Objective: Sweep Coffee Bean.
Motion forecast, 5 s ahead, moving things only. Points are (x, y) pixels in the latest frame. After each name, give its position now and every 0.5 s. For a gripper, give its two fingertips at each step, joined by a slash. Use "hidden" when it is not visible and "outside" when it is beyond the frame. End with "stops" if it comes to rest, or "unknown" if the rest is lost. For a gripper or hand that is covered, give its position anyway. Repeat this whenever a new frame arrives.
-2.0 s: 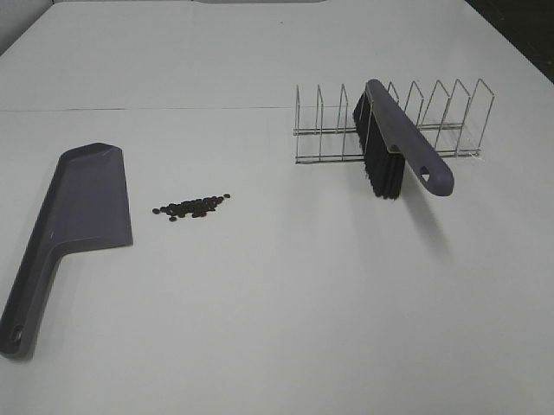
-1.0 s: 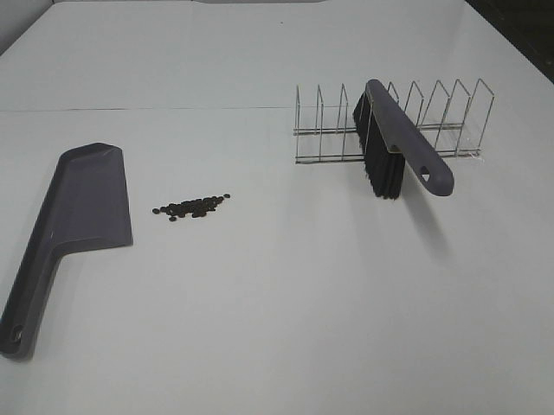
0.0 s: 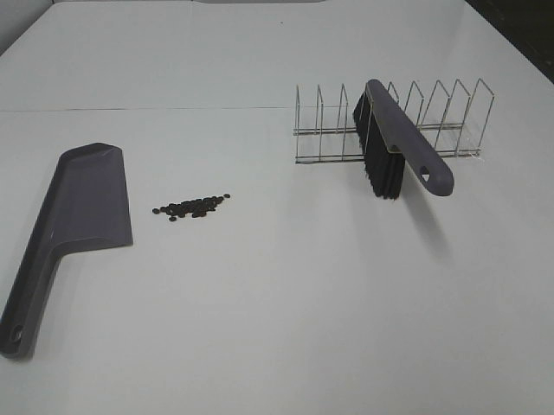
left gripper: outside outside outside outside outside outside (68, 256)/(0, 268) (70, 256)/(0, 269) (73, 273)/(1, 287) (49, 280)/(12, 282) (46, 277)/(11, 275)

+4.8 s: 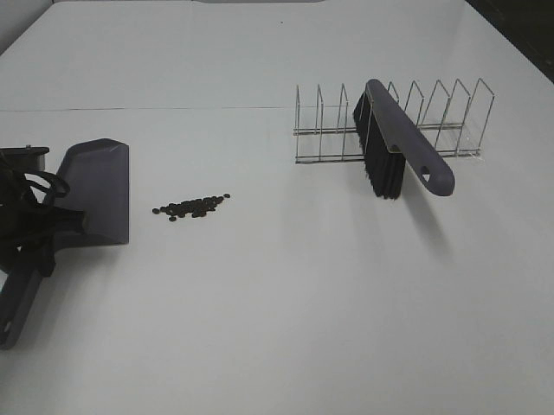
grey-purple dustpan: (70, 222) (69, 223) (65, 210) (60, 196) (58, 197) (58, 199) (58, 199) (57, 200) stops
grey-purple brush with black bristles: (395, 141) (395, 141) (395, 141) (395, 141) (395, 141) (395, 141) (395, 141) (395, 141) (394, 140) (401, 119) (423, 71)
left gripper: (48, 276)/(12, 275) (44, 278)/(9, 276) (32, 266)/(5, 262) (21, 253)/(1, 248) (18, 253)/(0, 247) (19, 255)/(0, 249) (19, 255)/(0, 249) (18, 256)/(0, 250) stops
right gripper: outside outside outside outside outside (468, 67)/(536, 75) (418, 83)/(478, 88) (369, 116)/(417, 116) (377, 146)/(412, 143) (387, 129)/(417, 124) (402, 82)/(438, 77)

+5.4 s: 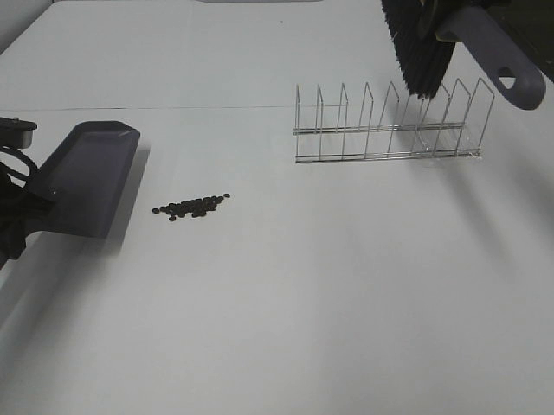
grey-purple dustpan: (57, 204) (52, 206) (49, 209) (63, 216) (78, 224) (88, 230) (98, 236) (101, 238) (102, 238) (101, 241) (95, 256)
grey-purple brush with black bristles: (449, 28) (485, 96) (458, 161) (374, 172) (303, 180) (257, 200) (211, 221) (167, 204) (157, 173) (200, 144) (252, 150)
pile of coffee beans: (191, 207) (191, 207) (191, 207) (191, 207) (186, 208) (175, 211) (164, 214) (138, 222) (121, 229) (120, 234) (112, 249)
left gripper: (16, 259)/(0, 252) (7, 260)/(0, 252) (0, 260)/(0, 249) (5, 261)/(0, 248) (18, 267)/(6, 253) (35, 276)/(16, 260) (52, 285)/(27, 267) (57, 288)/(30, 270) (56, 290)/(29, 271) (49, 296)/(22, 277) (37, 319)/(11, 299)
right gripper: (422, 38)/(464, 33) (467, 113)/(509, 108) (437, 177)/(478, 171) (355, 189)/(388, 182) (285, 199)/(315, 191) (236, 221)/(268, 213) (187, 244)/(221, 235) (144, 222)/(178, 216) (139, 188)/(173, 183) (189, 165)/(222, 157) (240, 171)/(274, 162)

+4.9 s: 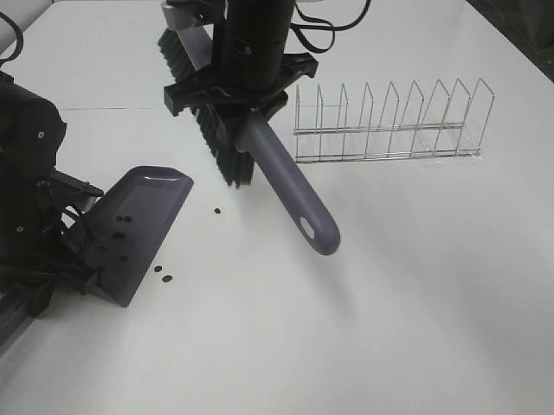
grey-purple dustpan: (94, 254) (100, 262) (94, 260) (91, 258) (91, 259) (97, 254) (109, 241) (121, 227) (125, 226) (129, 222) (124, 219)
grey-purple brush with black bristles: (238, 133) (291, 198) (252, 249) (197, 266) (144, 225) (143, 193) (189, 184) (234, 176) (187, 177) (210, 108) (267, 81)
pile of coffee beans: (111, 247) (116, 255) (111, 252) (106, 250) (101, 249) (105, 244) (119, 230) (133, 216) (138, 215) (141, 213) (134, 211)
left gripper: (36, 316)/(10, 297) (42, 326)/(14, 306) (32, 325)/(6, 305) (26, 325)/(1, 305) (26, 328)/(0, 307) (36, 320)/(10, 301) (55, 301)/(29, 283) (75, 281)/(47, 266) (82, 281)/(54, 266) (89, 278)/(59, 263) (87, 275)/(56, 263)
right gripper: (226, 153)/(261, 144) (277, 220)/(310, 210) (233, 269)/(269, 262) (173, 281)/(211, 278) (121, 234)/(160, 234) (125, 204)/(164, 202) (173, 197)/(207, 193) (221, 191)/(249, 184) (175, 193)/(204, 191) (195, 126)/(226, 125) (246, 98)/(282, 95)

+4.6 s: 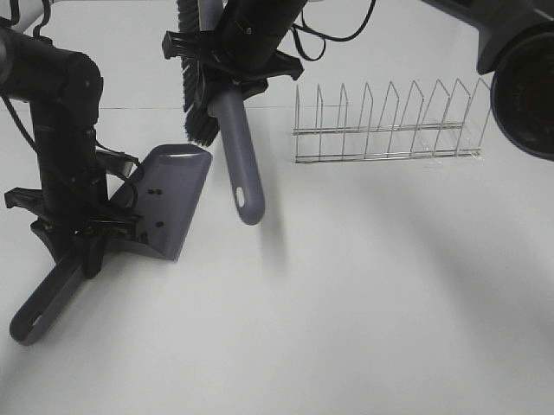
grey-purple dustpan: (130, 221) (123, 218) (118, 210) (116, 195) (115, 179) (114, 173) (114, 174) (113, 175) (112, 177) stops
grey-purple brush with black bristles: (218, 93) (279, 78) (333, 91) (377, 144) (421, 198) (428, 203) (411, 178) (401, 159) (400, 147) (399, 136) (451, 188)
pile of coffee beans: (142, 213) (132, 211) (126, 204) (126, 190) (125, 177) (125, 172) (125, 172) (124, 174) (124, 175) stops
left gripper: (90, 278)/(61, 263) (86, 274)/(55, 263) (83, 267)/(52, 257) (84, 252)/(52, 244) (84, 238)/(51, 230) (83, 232)/(51, 225) (82, 232)/(50, 225) (81, 233)/(49, 225) (80, 234)/(48, 226) (79, 235)/(47, 226) (76, 237)/(44, 227)
right gripper: (202, 110)/(234, 110) (257, 95)/(294, 91) (309, 108)/(347, 101) (354, 160)/(392, 154) (400, 213)/(436, 207) (409, 218)/(443, 212) (395, 190)/(426, 185) (387, 170)/(417, 166) (386, 160)/(417, 155) (386, 149)/(417, 144) (435, 200)/(466, 192)

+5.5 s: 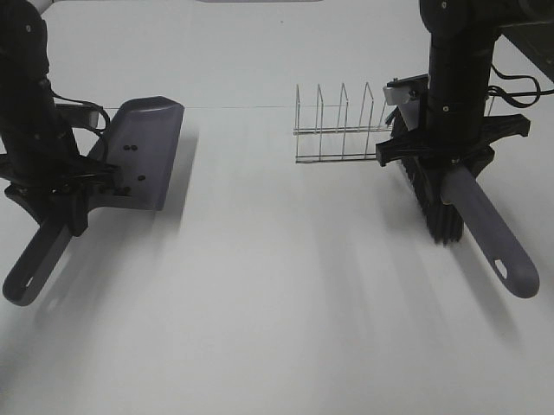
grey-purple brush with black bristles: (450, 188) (470, 192) (457, 200) (439, 194) (436, 171) (435, 159) (435, 158) (426, 152) (420, 147) (420, 144) (421, 143)
right gripper: (435, 201)/(467, 195) (452, 206)/(484, 200) (438, 214)/(471, 208) (421, 205)/(454, 200) (420, 185)/(452, 180) (421, 172)/(452, 169) (419, 172)/(450, 169) (410, 166)/(441, 164) (404, 160)/(435, 158) (397, 131)/(448, 133) (393, 112)/(458, 116)

